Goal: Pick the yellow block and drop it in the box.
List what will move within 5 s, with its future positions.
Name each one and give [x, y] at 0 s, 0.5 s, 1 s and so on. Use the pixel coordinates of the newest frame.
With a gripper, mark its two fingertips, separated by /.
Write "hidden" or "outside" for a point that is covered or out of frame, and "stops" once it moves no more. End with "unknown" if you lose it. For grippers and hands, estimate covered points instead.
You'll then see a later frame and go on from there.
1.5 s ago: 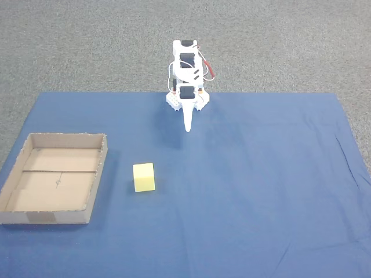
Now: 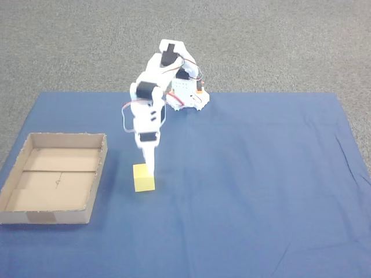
yellow block: [144, 177] [144, 174] [113, 144] [68, 115] [66, 139] [64, 163] [64, 168] stops
white robot gripper: [151, 174]/[152, 164] [145, 185]/[145, 170] [111, 150]/[116, 141] [82, 105]/[91, 103] [130, 98]/[135, 97] [178, 91]/[179, 92] [188, 131]/[188, 128] stops

